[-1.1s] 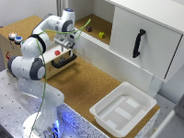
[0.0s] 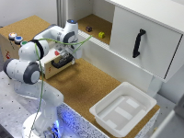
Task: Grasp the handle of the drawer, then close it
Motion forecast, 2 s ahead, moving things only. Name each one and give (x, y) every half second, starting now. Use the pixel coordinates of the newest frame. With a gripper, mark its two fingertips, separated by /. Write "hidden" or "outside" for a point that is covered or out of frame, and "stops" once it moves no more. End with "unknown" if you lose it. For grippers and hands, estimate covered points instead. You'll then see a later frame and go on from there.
wooden drawer with black handle: (55, 60) (55, 60) (54, 59) (50, 56) (46, 53)
gripper: (74, 59)/(69, 54) (74, 62)/(72, 61) (71, 62)/(71, 62) (66, 59)/(66, 59) (62, 55)/(62, 55)

